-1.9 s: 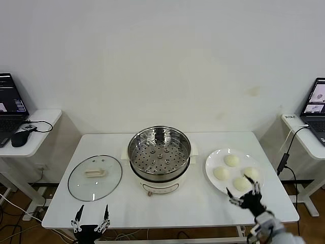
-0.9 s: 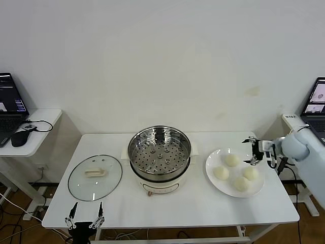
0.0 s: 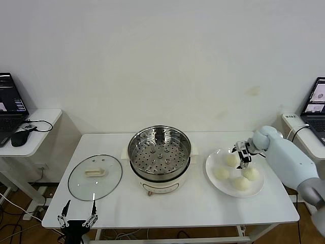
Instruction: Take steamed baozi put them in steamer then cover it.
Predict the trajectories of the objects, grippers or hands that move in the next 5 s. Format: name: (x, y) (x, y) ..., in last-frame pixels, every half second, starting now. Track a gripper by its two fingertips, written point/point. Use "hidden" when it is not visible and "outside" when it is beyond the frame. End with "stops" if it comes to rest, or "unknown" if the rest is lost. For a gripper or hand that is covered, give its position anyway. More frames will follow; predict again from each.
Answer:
white baozi: (232, 160) (232, 160) (231, 158) (222, 137) (202, 121) (172, 132) (160, 138) (157, 139) stops
robot's left gripper: (69, 200)/(94, 200) (68, 200)/(93, 200) (68, 201)/(93, 201) (72, 199)/(97, 198) (69, 199)/(94, 197) (68, 196)/(92, 193) (68, 195)/(92, 192) (68, 194)/(92, 192) (67, 193)/(91, 191) (64, 186)/(89, 185) (62, 188)/(87, 186)
robot's right gripper: (232, 153)/(236, 168) (230, 155)/(233, 167) (232, 151)/(234, 161) (223, 128)/(226, 139) (189, 115)/(194, 127) (162, 132)/(170, 141) (153, 136)/(163, 143) (150, 136)/(164, 143) (158, 121)/(172, 133) (205, 127)/(214, 144) (231, 154)/(237, 172)

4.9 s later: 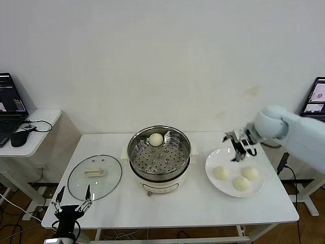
white baozi: (221, 173) (221, 173) (221, 173) (221, 173) (221, 172) (222, 159) (207, 150) (179, 149) (152, 147) (144, 150) (144, 151)
robot's left gripper: (63, 187)/(88, 186) (58, 190)/(83, 188) (55, 191)/(80, 189) (55, 191)/(80, 189) (55, 191)/(80, 189) (56, 189)/(81, 188) (59, 186)/(84, 185) (58, 187)/(83, 185) (59, 185)/(84, 183) stops
robot's right gripper: (228, 150)/(234, 168) (231, 162)/(236, 179) (223, 164)/(227, 181) (222, 168)/(225, 182) (221, 168)/(224, 179) (224, 154)/(226, 165) (209, 125)/(211, 138) (169, 128)/(170, 141) (150, 143)/(150, 155) (145, 145)/(144, 158) (153, 135)/(153, 152)

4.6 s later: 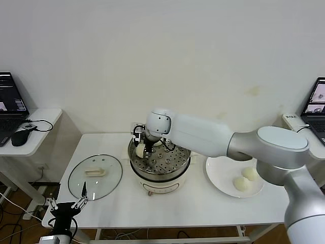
white baozi: (242, 184) (242, 184) (242, 184) (242, 184) (242, 184) (242, 184) (237, 176) (226, 157) (214, 138) (188, 135) (165, 154)
robot's right gripper: (146, 144)/(145, 159) (158, 132)/(158, 150) (206, 138)/(210, 156) (238, 157)/(245, 175) (247, 173)/(254, 191) (242, 177)/(248, 194) (242, 179)/(246, 191) (240, 165)/(243, 176) (220, 131)/(223, 143) (180, 134)/(185, 146) (160, 151)/(168, 161)

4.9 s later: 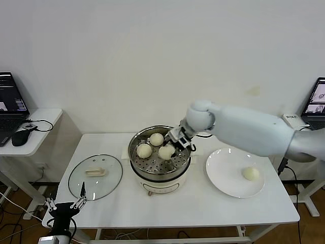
white baozi: (167, 152) (156, 160) (157, 162) (157, 163) stops
white baozi: (250, 173) (250, 173) (250, 173) (250, 173) (250, 173) (250, 173) (250, 173) (250, 173) (250, 173) (244, 162) (234, 144)
robot's right gripper: (163, 149)/(170, 160) (152, 158)/(162, 166) (152, 160)/(165, 169) (159, 142)/(173, 156) (199, 128)/(205, 146) (238, 143)/(242, 161) (250, 157)/(254, 174) (250, 165)/(254, 181) (252, 169)/(255, 183) (252, 168)/(254, 177) (249, 150)/(251, 159)

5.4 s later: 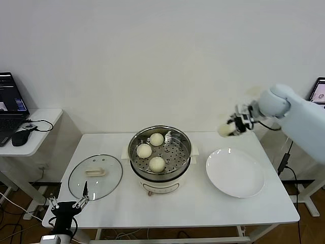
white baozi: (226, 130) (186, 129) (169, 141) (170, 148) stops
robot's left gripper: (60, 183)/(85, 182) (59, 183)/(85, 182) (59, 183)/(84, 181) (60, 182)/(84, 181) (59, 182)/(84, 180) (57, 183)/(82, 181) (57, 182)/(83, 181) (64, 172)/(82, 181) (78, 169)/(85, 182) (89, 162)/(93, 174) (92, 157)/(95, 170)
robot's right gripper: (224, 124)/(225, 134) (186, 124)/(186, 136) (172, 138)/(172, 149) (173, 144)/(173, 155) (175, 135)/(174, 152) (180, 125)/(174, 143) (201, 125)/(186, 140) (254, 155)/(232, 160) (275, 176)/(251, 175) (277, 186)/(254, 185) (276, 190)/(252, 188)

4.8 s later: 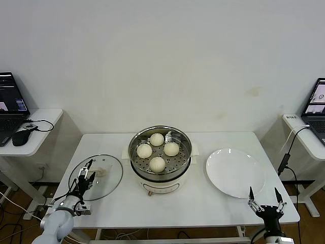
glass lid with cream handle: (95, 177) (95, 177) (95, 176) (90, 174) (80, 166) (90, 155) (115, 146) (132, 144) (147, 145) (157, 147) (160, 149)
robot's left gripper: (92, 159)/(95, 172) (93, 154)/(96, 166) (92, 154)/(94, 162) (90, 157)/(91, 158) (75, 149)/(76, 150) (79, 132)/(80, 133) (112, 127)/(113, 128) (128, 125)/(129, 126) (144, 124)/(145, 125) (156, 128)/(156, 129) (159, 129)/(159, 130)
robot's right gripper: (276, 189)/(253, 187) (273, 192)/(250, 190) (270, 193)/(248, 191) (267, 193)/(245, 191) (262, 190)/(240, 190) (254, 188)/(232, 189) (248, 186)/(227, 187) (249, 186)/(228, 187) (247, 189)/(226, 191) stops

